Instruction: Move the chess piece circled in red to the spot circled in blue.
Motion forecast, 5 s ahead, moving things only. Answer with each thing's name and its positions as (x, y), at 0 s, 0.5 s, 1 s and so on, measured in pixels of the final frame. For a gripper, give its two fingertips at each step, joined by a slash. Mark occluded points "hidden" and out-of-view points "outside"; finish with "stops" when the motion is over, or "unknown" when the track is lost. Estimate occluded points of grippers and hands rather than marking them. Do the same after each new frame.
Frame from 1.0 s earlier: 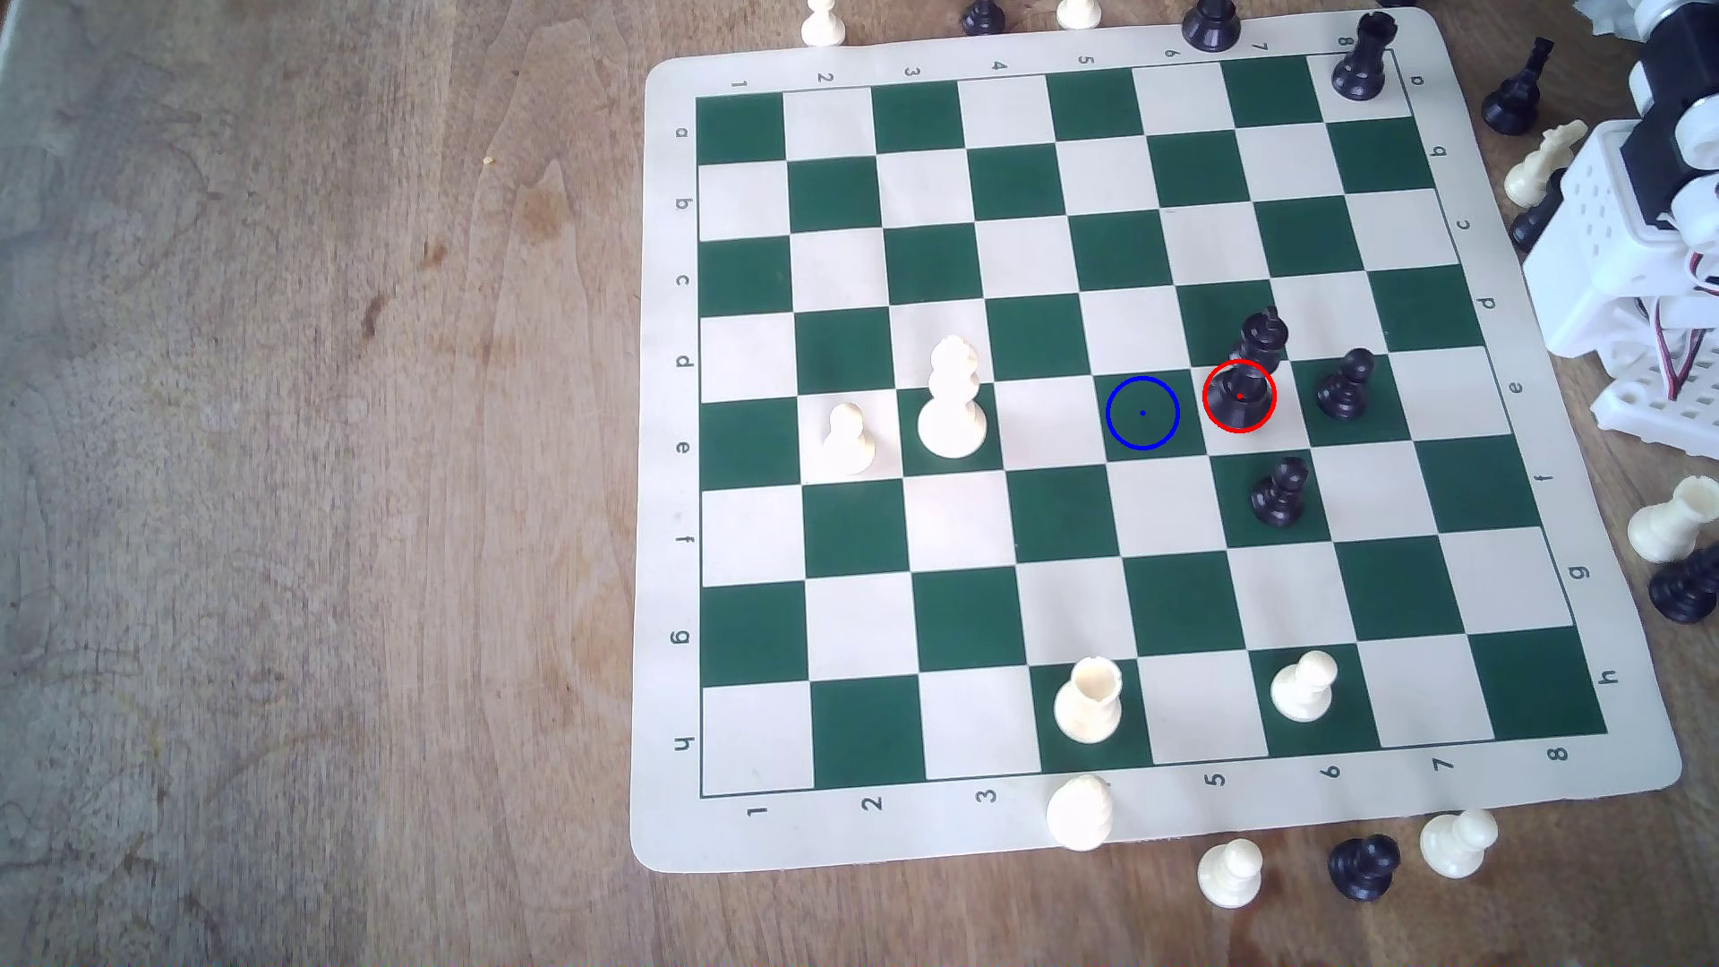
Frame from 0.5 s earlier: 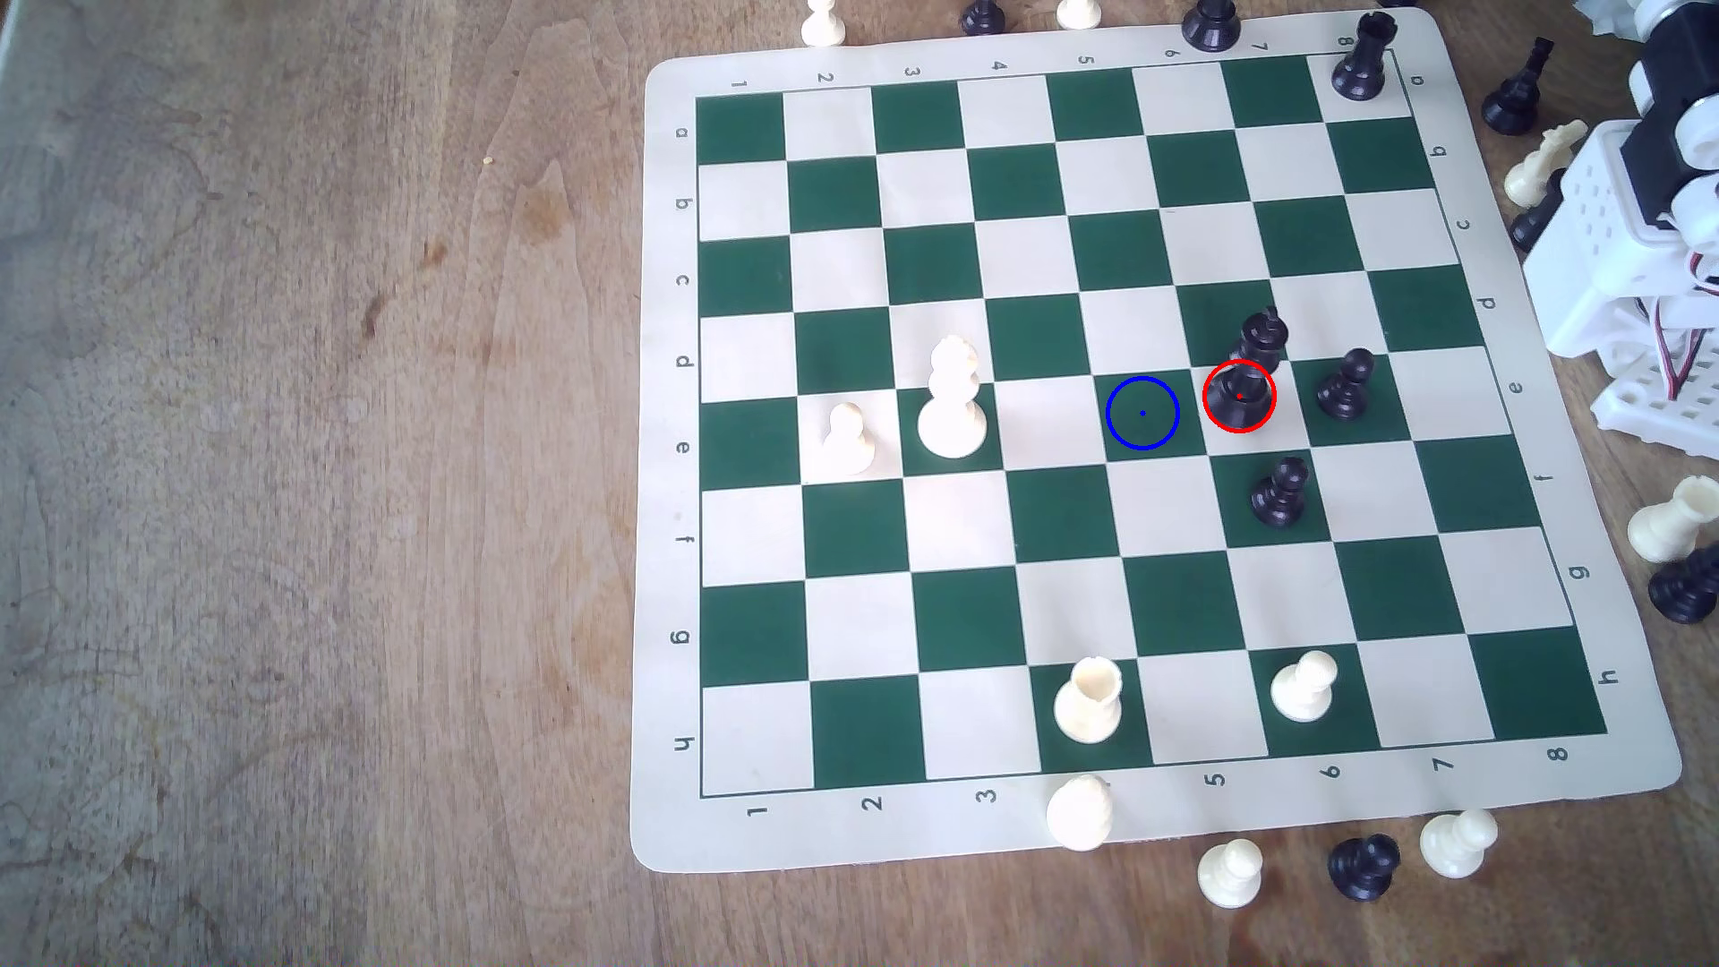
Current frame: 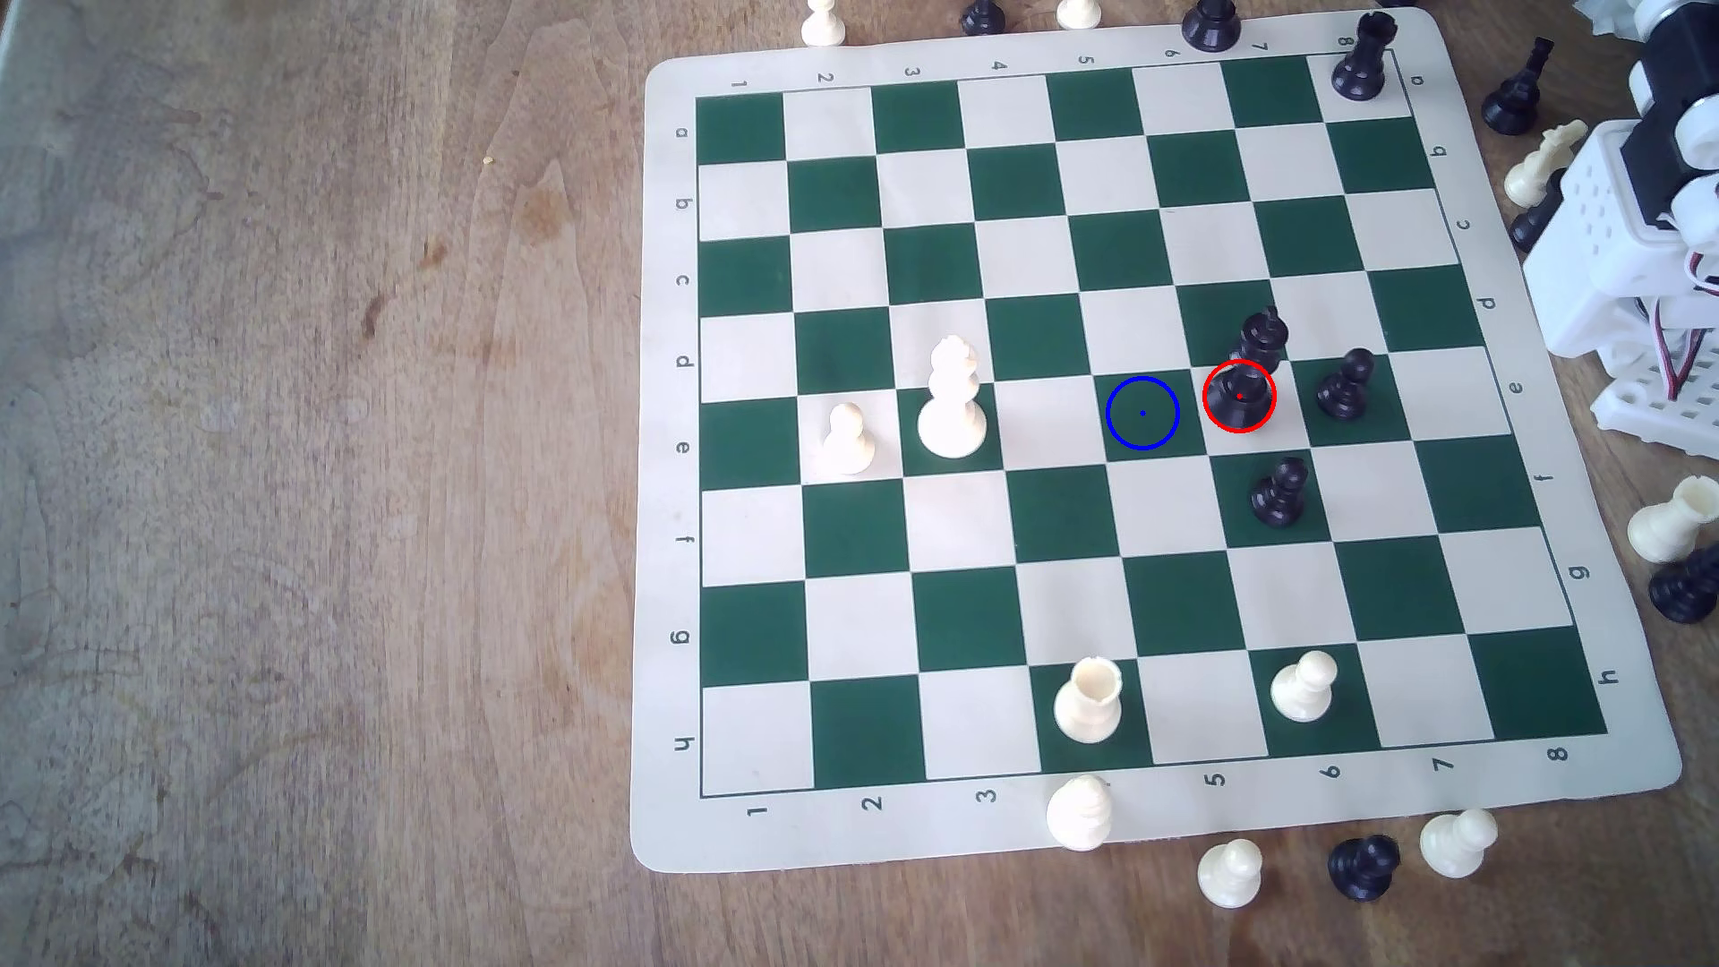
black chess king: (1246, 371) (1246, 371) (1246, 371) (1246, 371) (1246, 371) (1246, 371) (1246, 371) (1246, 371) (1246, 371) (1227, 345) (1194, 346)
gripper: outside outside (1142, 43)/(1142, 38) (1294, 275)/(1275, 228) (1332, 317)/(1307, 253) (1284, 364)/(1256, 291) (1246, 355)/(1226, 291) (1252, 369)/(1237, 325) (1257, 373)/(1250, 355) (1246, 356)/(1240, 338) (1201, 353)/(1194, 335)

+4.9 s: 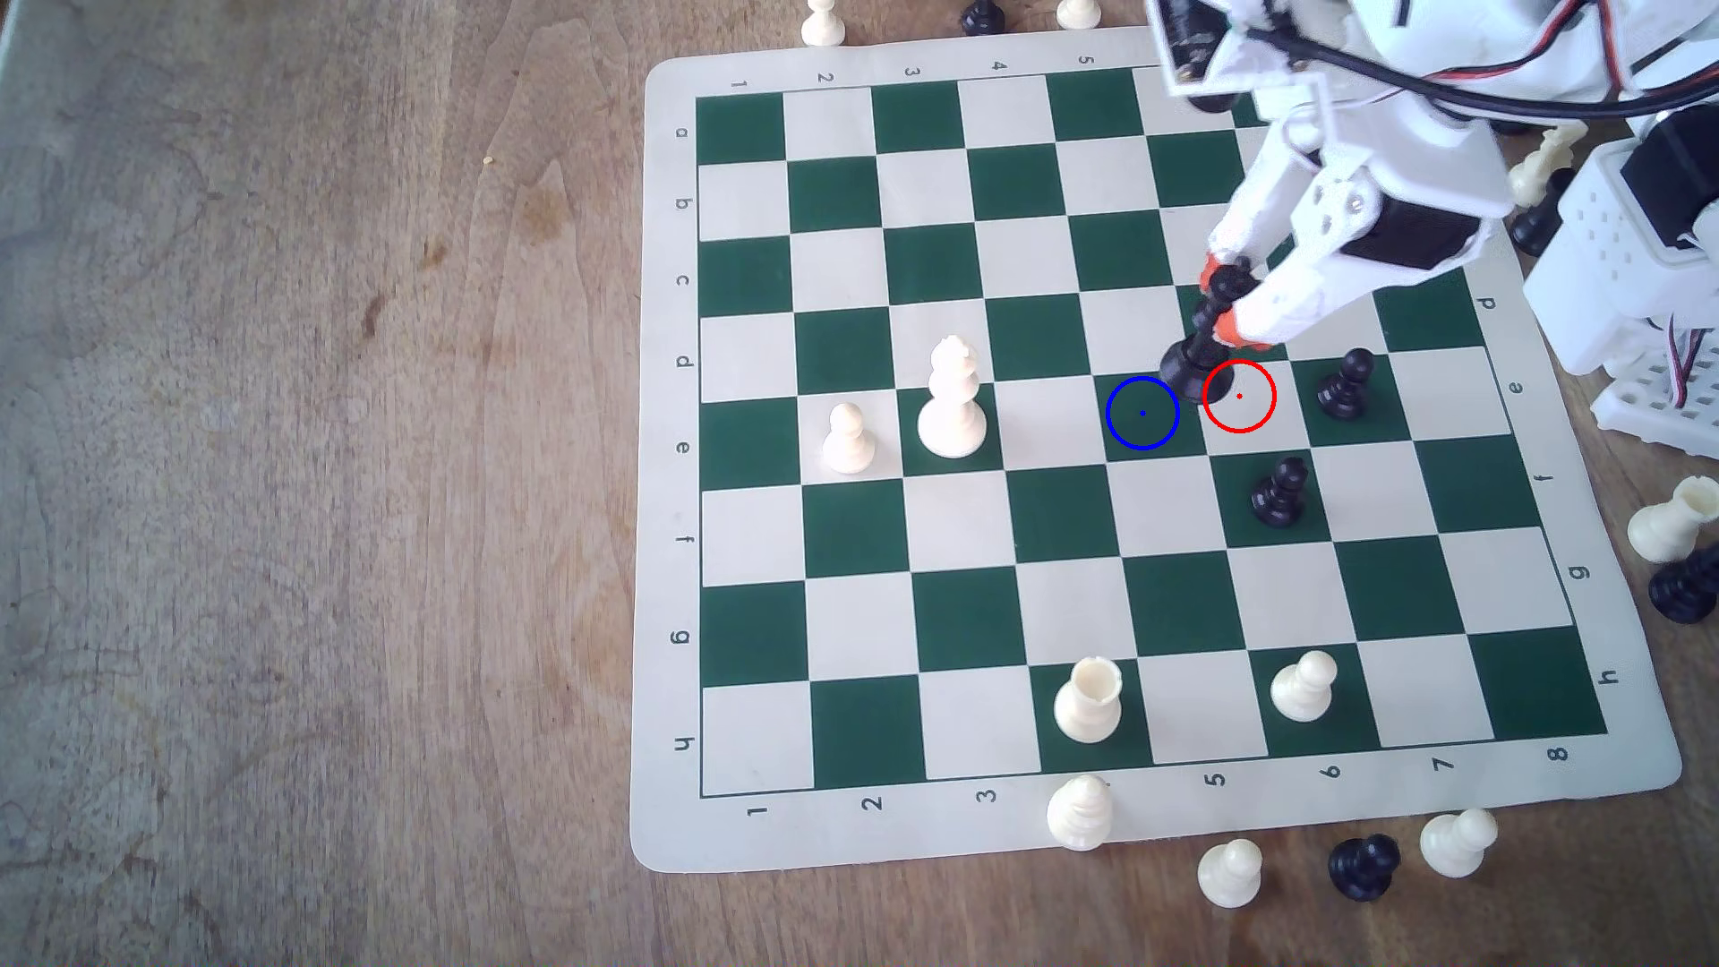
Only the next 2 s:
black chess king: (1206, 338) (1147, 376) (1134, 371) (1137, 382) (1144, 387)
gripper: (1219, 338)/(1212, 320) (1145, 374)/(1140, 357) (1129, 367)/(1126, 351) (1131, 381)/(1127, 364) (1148, 389)/(1144, 371)

